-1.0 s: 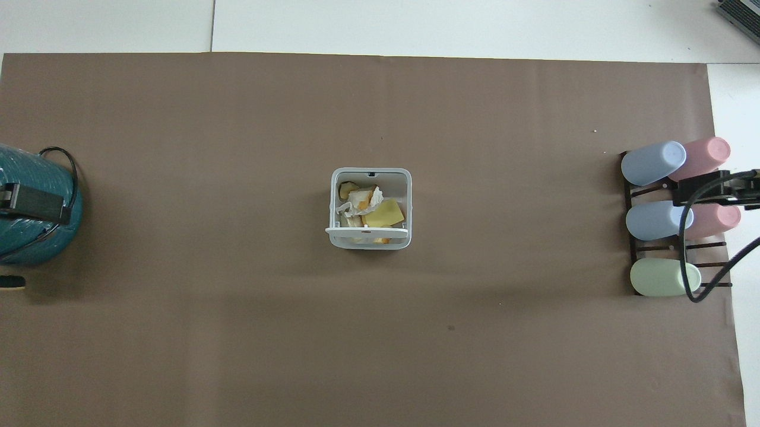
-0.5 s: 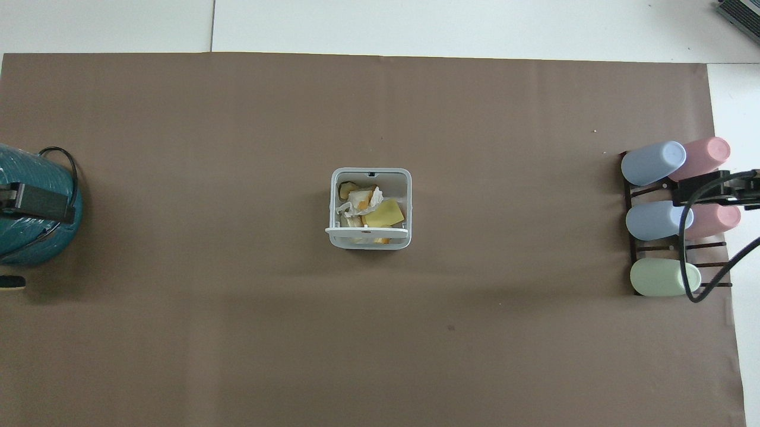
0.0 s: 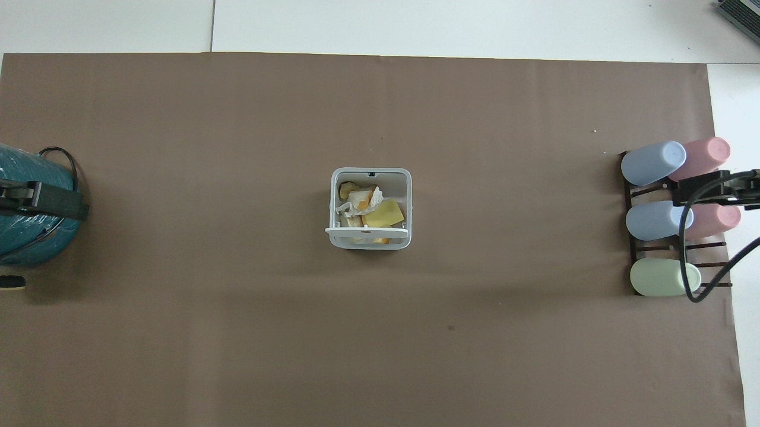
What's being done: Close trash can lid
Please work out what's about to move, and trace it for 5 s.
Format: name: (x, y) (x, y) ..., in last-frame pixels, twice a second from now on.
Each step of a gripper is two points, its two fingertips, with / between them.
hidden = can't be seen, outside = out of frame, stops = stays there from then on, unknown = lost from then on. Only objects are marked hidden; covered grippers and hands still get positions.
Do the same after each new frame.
white trash can lid: (368, 232) (368, 232) (368, 232) (368, 232) (369, 230) (370, 219) (370, 209) stops
robot's left gripper: (80, 211)/(10, 208) (123, 191)/(87, 186) (231, 205)/(230, 204) (326, 248)/(325, 248) (371, 239)/(370, 239) (375, 205)/(374, 205) (374, 186)/(373, 186) (374, 183)/(374, 183) (346, 201)/(334, 200) (268, 184)/(213, 183) (163, 170)/(100, 162)

